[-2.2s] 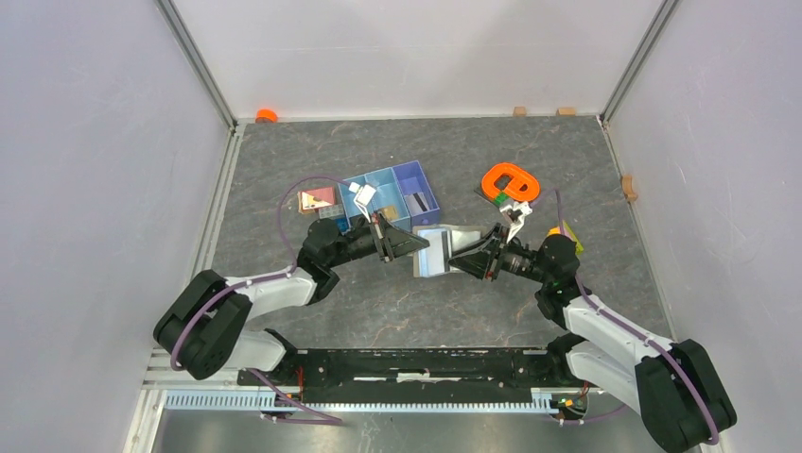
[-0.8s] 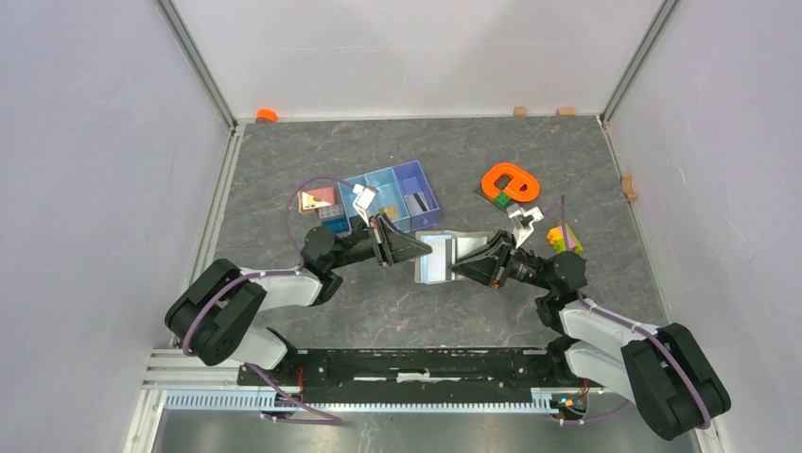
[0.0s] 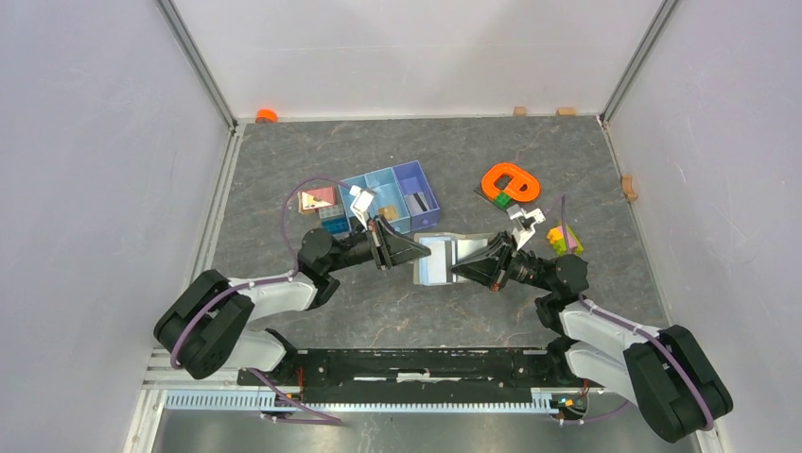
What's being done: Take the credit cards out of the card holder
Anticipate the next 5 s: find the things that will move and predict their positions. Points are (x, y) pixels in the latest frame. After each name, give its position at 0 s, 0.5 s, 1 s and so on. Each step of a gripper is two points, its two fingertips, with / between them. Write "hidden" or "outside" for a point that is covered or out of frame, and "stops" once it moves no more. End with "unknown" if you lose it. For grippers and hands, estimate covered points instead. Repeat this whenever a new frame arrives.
grey folding card holder: (450, 259) (446, 253) (419, 236) (374, 220) (354, 217) (355, 219) (363, 221) (385, 230) (405, 243) (414, 251) (413, 259)
white card with black stripe: (442, 260) (444, 255) (451, 242) (444, 209) (425, 188) (418, 195) (415, 200) stops
robot's left gripper: (430, 248)/(430, 248) (422, 243)/(422, 243) (399, 231)/(399, 231) (350, 220)/(350, 220) (337, 223)/(337, 223) (338, 224)/(338, 224) (342, 225)/(342, 225) (364, 228)/(364, 228) (386, 240)/(386, 240) (392, 243)/(392, 243) (401, 249)/(401, 249)
robot's right gripper: (450, 266)/(450, 266) (454, 260)/(454, 260) (461, 253)/(461, 253) (454, 214)/(454, 214) (433, 187)/(433, 187) (419, 194)/(419, 194) (422, 197)/(432, 195) (446, 237)/(459, 232) (452, 242)/(465, 234) (441, 253)/(450, 238) (432, 266)/(439, 248)

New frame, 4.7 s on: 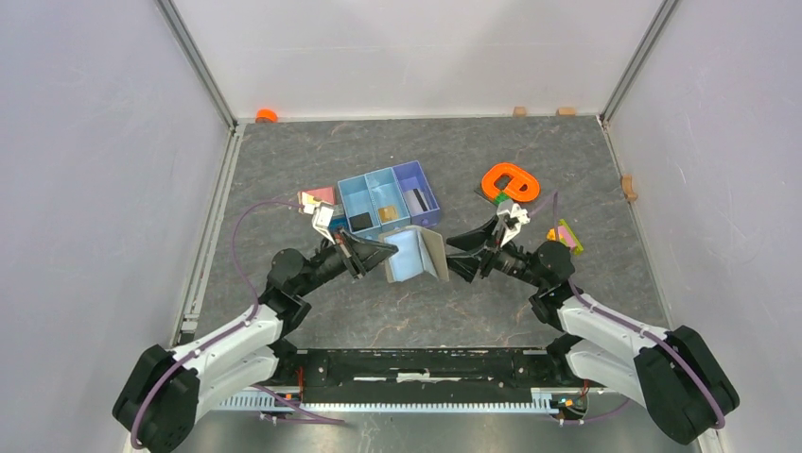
grey folding card holder: (415, 253) (412, 260) (412, 261) (414, 262) (414, 262) (418, 267) (422, 271) (424, 273) (415, 262) (429, 259) (435, 267)
robot's left gripper: (396, 246)/(396, 246) (405, 250)/(405, 250) (410, 250)/(410, 250) (402, 240)/(405, 253) (407, 247)/(411, 253) (416, 254)/(416, 255) (423, 258)/(423, 258) (424, 258)/(424, 258) (412, 248)/(412, 248) (390, 241)/(405, 245) (380, 240)/(397, 242)
robot's right gripper: (438, 258)/(446, 241) (427, 274)/(432, 255) (425, 273)/(425, 262) (424, 270)/(424, 268) (424, 270)/(424, 268) (423, 274)/(425, 263) (424, 271)/(426, 261) (425, 270)/(428, 255) (422, 270)/(423, 268) (436, 267)/(437, 266) (446, 281)/(448, 280)

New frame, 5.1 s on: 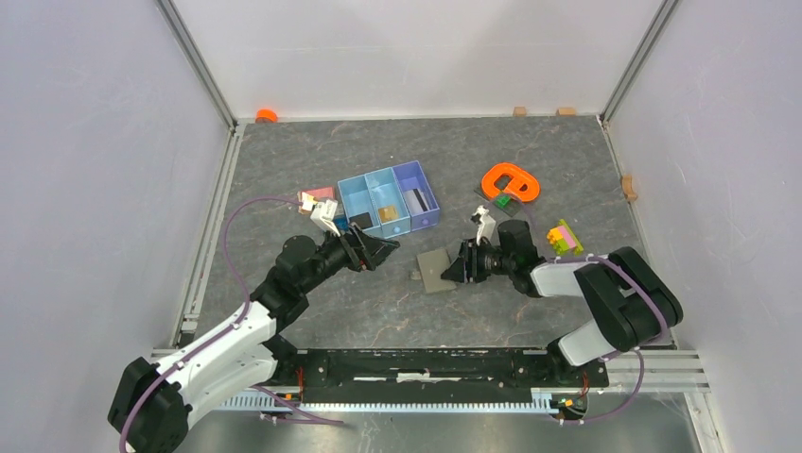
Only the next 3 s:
robot's left gripper: (379, 240)/(397, 242) (363, 229)/(387, 236) (309, 219)/(344, 219) (285, 228)/(319, 226) (278, 223)/(309, 217) stops
robot's right gripper: (443, 274)/(452, 272) (472, 246)/(497, 240) (514, 242)/(547, 237) (533, 228)/(570, 226) (543, 219)/(581, 221) stops

